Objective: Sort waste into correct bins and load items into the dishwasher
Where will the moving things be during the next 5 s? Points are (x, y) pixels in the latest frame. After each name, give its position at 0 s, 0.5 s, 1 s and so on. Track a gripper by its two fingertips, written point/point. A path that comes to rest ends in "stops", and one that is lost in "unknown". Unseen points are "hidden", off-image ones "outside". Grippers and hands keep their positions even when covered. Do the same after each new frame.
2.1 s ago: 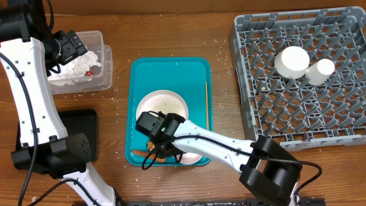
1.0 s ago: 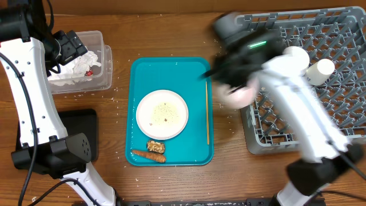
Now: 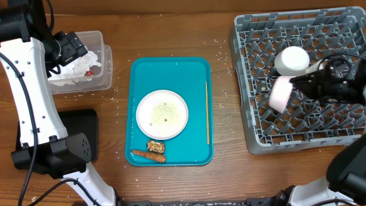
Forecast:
pink bowl: (281, 94) (299, 98) (303, 104) (305, 110) stops
wooden chopstick: (207, 113) (207, 113) (207, 113) (207, 113) (207, 113) (207, 113) (207, 113) (205, 113) (203, 114) (203, 110) (220, 82)
robot's right gripper: (292, 81)/(292, 81) (307, 86)/(308, 87) (353, 88)/(357, 97) (320, 62)/(338, 80) (224, 77)/(245, 80) (196, 98)/(213, 98) (193, 98)/(208, 97) (193, 96)/(208, 96) (194, 98)/(207, 97) (202, 100)/(202, 100) (221, 51)/(221, 51)

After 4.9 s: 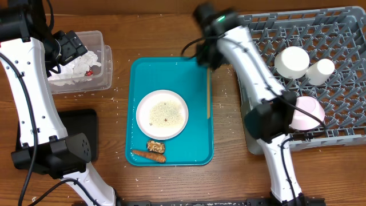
wooden chopstick: (209, 88) (265, 61) (260, 64) (248, 70) hidden hidden hidden hidden hidden hidden hidden
robot's left gripper: (52, 74)/(81, 55) (52, 74)/(81, 55) (52, 72)/(81, 53) (52, 72)/(81, 53) (52, 72)/(81, 53) (53, 74)/(81, 55) (52, 74)/(81, 54) (52, 73)/(81, 54) (73, 69)/(99, 51) (146, 82)/(178, 78) (180, 108)/(205, 107)
robot's right gripper: (210, 66)/(210, 66) (271, 30)/(272, 30) (261, 38)/(262, 38) (252, 42)/(265, 44) (302, 32)/(309, 36) (304, 97)/(306, 99) (319, 118)/(319, 119) (289, 79)/(297, 85) (214, 68)/(241, 78) (272, 54)/(294, 74) (294, 53)/(314, 77)

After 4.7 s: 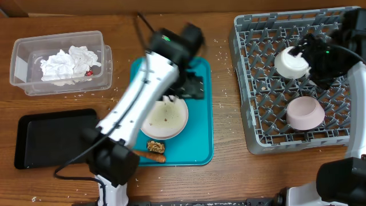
pale pink plate: (162, 114) (162, 114) (162, 114) (162, 114) (162, 114) (160, 111) (156, 103) (134, 98) (87, 109) (73, 116) (69, 122)
white rice: (165, 114) (165, 114) (165, 114) (165, 114) (165, 114) (163, 111) (159, 102) (141, 98) (95, 109) (78, 122) (70, 135)
robot's left gripper: (164, 99)/(195, 97) (179, 111)/(201, 109) (180, 107)/(198, 106) (179, 112)/(194, 112) (184, 113)/(194, 112) (183, 116)/(185, 116) (182, 102)/(183, 102) (166, 98)/(166, 98) (113, 89)/(113, 89) (78, 86)/(78, 86) (74, 96)/(74, 96)

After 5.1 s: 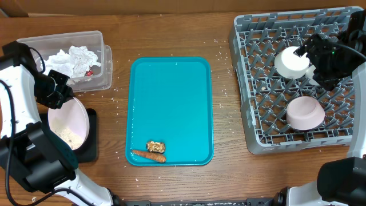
pale pink plate: (69, 123) (68, 122) (66, 120) (62, 121) (60, 119) (66, 113) (82, 102) (97, 91) (113, 86) (130, 88) (146, 91)
robot's left gripper: (74, 97)/(74, 97) (70, 97)/(70, 97) (57, 97)/(57, 96) (48, 99)/(48, 99) (39, 99)/(39, 99) (42, 98)/(42, 98) (46, 103)/(46, 103) (92, 95)/(92, 95) (156, 64)/(156, 64) (176, 80)/(179, 80) (160, 83)/(173, 83)

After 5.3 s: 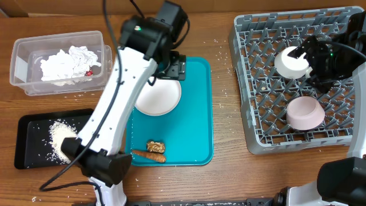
brown granola piece: (156, 147) (156, 147) (156, 147) (156, 147) (156, 147) (156, 147) (156, 147) (159, 149) (164, 151) stops
robot's left gripper: (142, 72)/(175, 72) (64, 73)/(96, 54) (70, 81)/(103, 64) (98, 136)/(129, 122) (134, 146)/(164, 141) (144, 147)/(172, 141) (147, 149)/(171, 143) (156, 145)/(170, 140) (155, 147)/(168, 143) (159, 148)/(177, 145) (158, 152)/(179, 146)
robot's right gripper: (287, 56)/(305, 80) (225, 80)/(252, 90) (227, 86)/(257, 95) (293, 67)/(317, 90) (325, 71)/(345, 98) stops

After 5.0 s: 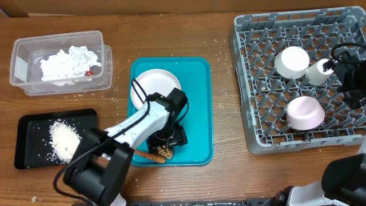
brown granola piece: (165, 152) (176, 153) (174, 154) (174, 155) (174, 157) (174, 158) (168, 142) (161, 127) (97, 113) (73, 137) (74, 137)
robot's left gripper: (158, 152)/(179, 146) (164, 151)/(179, 146) (164, 153)/(180, 148) (170, 154)/(185, 149) (171, 152)/(182, 148) (169, 158)/(186, 155) (172, 159)/(181, 158) (157, 128)/(166, 125) (84, 116)/(91, 109) (64, 145)/(73, 133) (62, 136)/(74, 119)

